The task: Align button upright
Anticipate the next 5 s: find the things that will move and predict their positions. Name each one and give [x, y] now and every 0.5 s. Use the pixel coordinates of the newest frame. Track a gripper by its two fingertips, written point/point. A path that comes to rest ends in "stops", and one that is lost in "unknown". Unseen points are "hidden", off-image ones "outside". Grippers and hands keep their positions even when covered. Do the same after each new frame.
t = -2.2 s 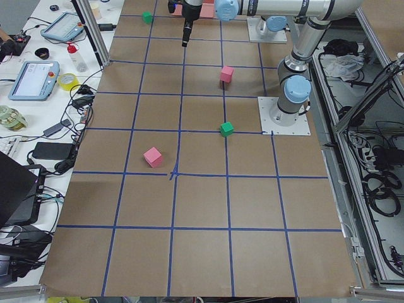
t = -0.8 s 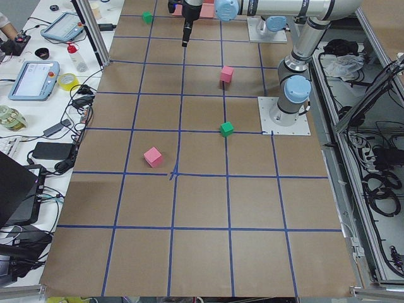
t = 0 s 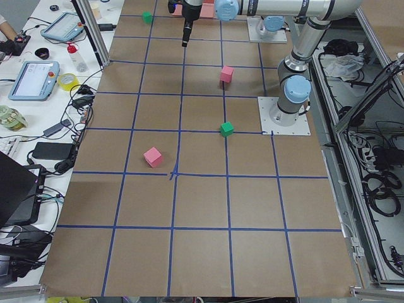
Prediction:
robot's right gripper: outside outside outside outside [194, 4]/outside [197, 8]/[200, 1] [198, 8]/[201, 1] [199, 7]/[199, 4] outside outside outside

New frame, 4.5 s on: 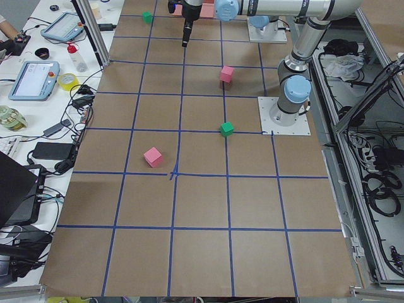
robot's right gripper: outside outside [197, 1]/outside [203, 4]/outside [207, 4]/outside [200, 4]/outside [192, 4]/outside stops

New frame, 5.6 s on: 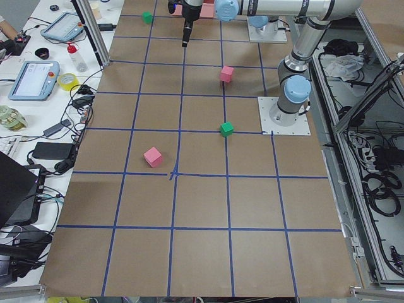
robot's right gripper: [190, 5]/outside [191, 6]/outside [188, 3]/outside stops

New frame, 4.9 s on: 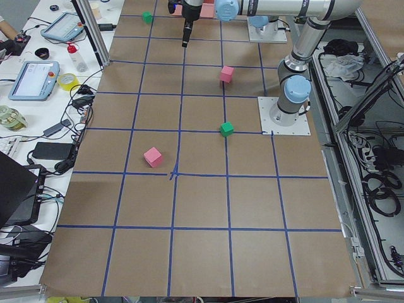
robot's right gripper: outside [187, 2]/outside [187, 4]/outside [187, 4]/outside [187, 5]/outside [187, 6]/outside [188, 6]/outside [189, 6]/outside [192, 5]/outside stops

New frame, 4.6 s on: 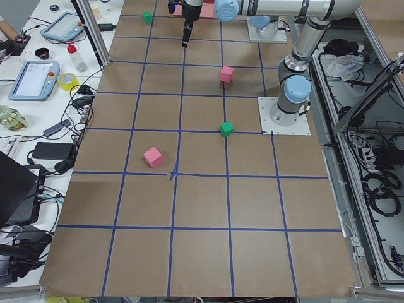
robot's right gripper: [194, 5]/[187, 0] [195, 5]/outside [196, 6]/[189, 1] [197, 7]/[189, 2] [197, 7]/[192, 4] [196, 6]/[194, 4] outside outside outside [202, 4]/outside [203, 6]/[197, 2]

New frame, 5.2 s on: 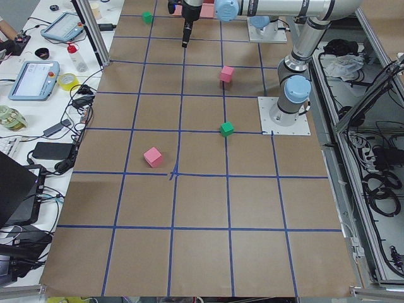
robot's right gripper: [203, 6]/[197, 3] [201, 5]/outside [198, 5]/[191, 0] [198, 6]/[192, 1] [198, 6]/[192, 1] [199, 7]/[193, 2] [200, 8]/[193, 3] [199, 8]/[195, 5] [199, 6]/[196, 4] outside outside

